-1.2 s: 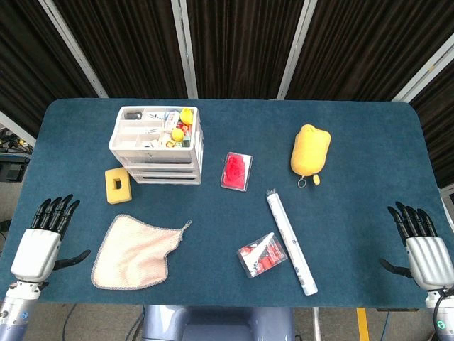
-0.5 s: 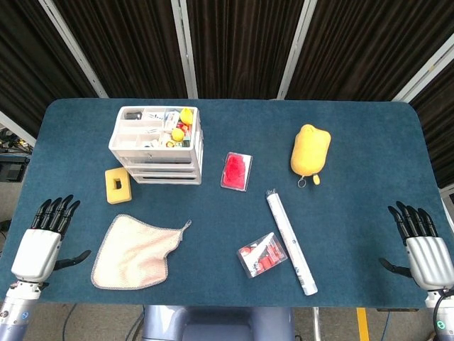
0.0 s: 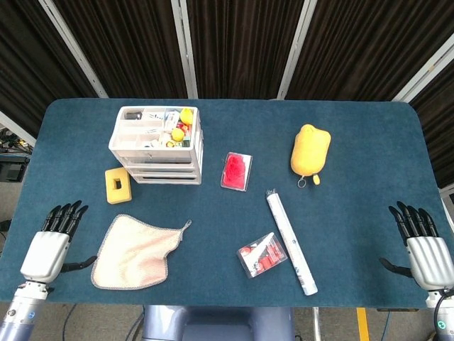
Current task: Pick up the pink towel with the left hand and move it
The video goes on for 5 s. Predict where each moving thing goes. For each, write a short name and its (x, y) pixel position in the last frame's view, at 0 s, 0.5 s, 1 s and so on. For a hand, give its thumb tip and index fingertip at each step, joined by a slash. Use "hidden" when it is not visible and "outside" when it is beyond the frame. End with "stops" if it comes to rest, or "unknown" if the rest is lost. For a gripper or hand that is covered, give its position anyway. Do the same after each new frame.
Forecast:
pink towel: (135, 253) (135, 253) (135, 253) (137, 252) (140, 241) (139, 216) (132, 205) (110, 208) (105, 197) (106, 190) (106, 186)
left hand: (97, 256)/(88, 206) (111, 268)/(106, 222) (127, 274)/(123, 233) (134, 265)/(131, 237) (131, 245)/(127, 233) (129, 224)/(124, 211) (118, 214)/(112, 201) (93, 218)/(85, 205) (88, 206)/(80, 194) (89, 198)/(81, 187) (89, 194)/(81, 182)

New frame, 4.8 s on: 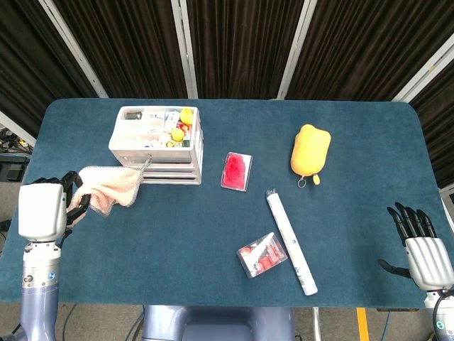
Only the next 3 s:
pink towel: (106, 187) (105, 185) (106, 186) (107, 187) (112, 190) (140, 201) (157, 210)
left hand: (89, 195)/(82, 183) (88, 194)/(80, 182) (89, 194)/(81, 182) (90, 195)/(83, 184) (94, 199)/(87, 188) (123, 214)/(120, 180) (134, 226)/(128, 174)

